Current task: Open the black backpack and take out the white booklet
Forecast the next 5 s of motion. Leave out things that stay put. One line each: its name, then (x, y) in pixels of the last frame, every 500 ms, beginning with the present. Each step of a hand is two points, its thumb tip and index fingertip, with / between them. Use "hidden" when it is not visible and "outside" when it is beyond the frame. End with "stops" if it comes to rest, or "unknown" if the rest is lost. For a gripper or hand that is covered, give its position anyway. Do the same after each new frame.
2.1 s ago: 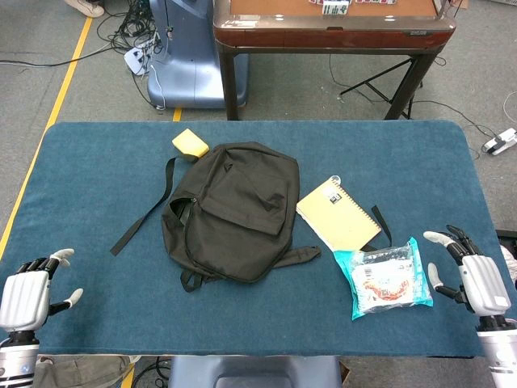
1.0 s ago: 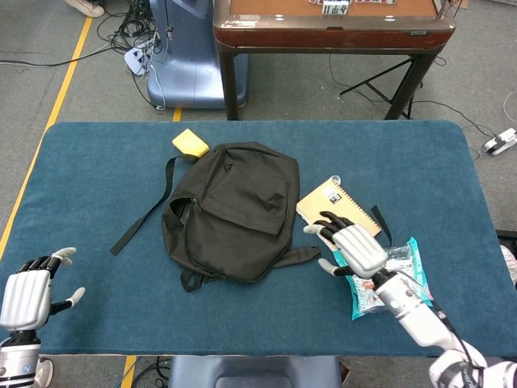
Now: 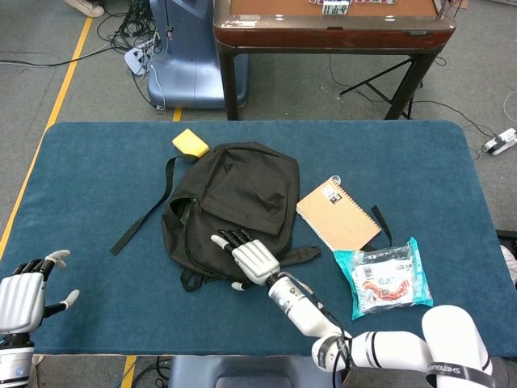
black backpack: (232, 213) (232, 211) (232, 210) (230, 219) (227, 242) (238, 245) stops
white booklet: hidden hidden hidden hidden (222, 253) (235, 255) stops
left robot hand: (78, 292)/(69, 252) (78, 292)/(69, 252) (80, 292)/(72, 252) (81, 291)/(73, 252) (82, 289)/(74, 250) (97, 281)/(92, 242) (149, 276)/(158, 240) (191, 292)/(209, 263) (213, 300)/(235, 272) (226, 296)/(248, 264) (238, 293)/(259, 260)
right robot hand: (233, 285)/(212, 237) (237, 269)/(219, 225) (247, 249)/(232, 219) (253, 252)/(239, 236) (257, 264)/(242, 259) (301, 230)/(286, 229) (294, 221)/(278, 217) (290, 217)/(276, 211) (288, 217)/(275, 209) (290, 217)/(276, 209) (291, 221)/(277, 212)

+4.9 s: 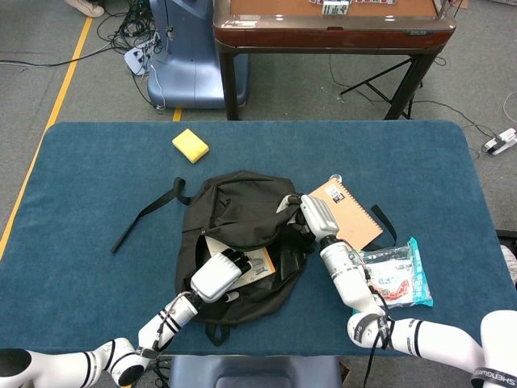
black backpack: (241, 247) (241, 247) (241, 243) (241, 243) (243, 238) (246, 236) (247, 234) (248, 231) (247, 233) (242, 235) (234, 240)
white booklet: (238, 256) (237, 255) (230, 238) (230, 238) (230, 231) (231, 229) (232, 225) (232, 217) (228, 218) (213, 224) (180, 225)
left robot hand: (238, 294)/(260, 261) (238, 289)/(257, 254) (220, 270)/(233, 235) (221, 269)/(235, 234) (220, 257)/(231, 230) (221, 256)/(229, 234) (222, 249)/(227, 230) (222, 242)/(224, 225) (218, 238)/(214, 224) (200, 238)/(196, 230) (168, 222)/(164, 213)
right robot hand: (291, 220)/(277, 211) (292, 227)/(278, 218) (286, 231)/(273, 221) (286, 231)/(273, 221) (288, 225)/(275, 213) (295, 197)/(283, 186) (296, 193)/(284, 182) (297, 190)/(285, 179) (298, 191)/(286, 180) (298, 196)/(287, 187) (289, 216)/(280, 202)

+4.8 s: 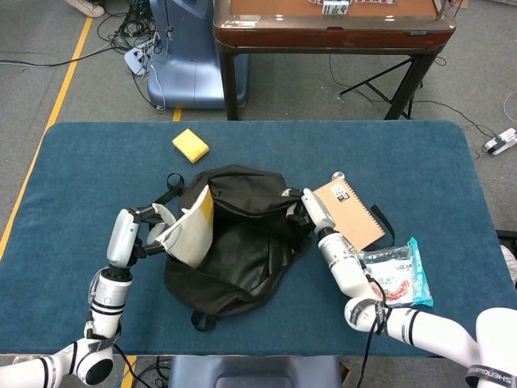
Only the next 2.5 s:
white booklet: (188, 227) (169, 221) (119, 167) (173, 204) (188, 223) (188, 223)
left robot hand: (178, 230)/(174, 221) (153, 209)/(149, 200) (129, 176)/(124, 168) (183, 203)/(179, 194) (174, 213)/(171, 183) (99, 235)/(93, 200)
right robot hand: (290, 209)/(282, 195) (287, 226)/(278, 212) (274, 259)/(262, 226) (310, 251)/(309, 192) (353, 231)/(355, 181) (398, 241)/(398, 200)

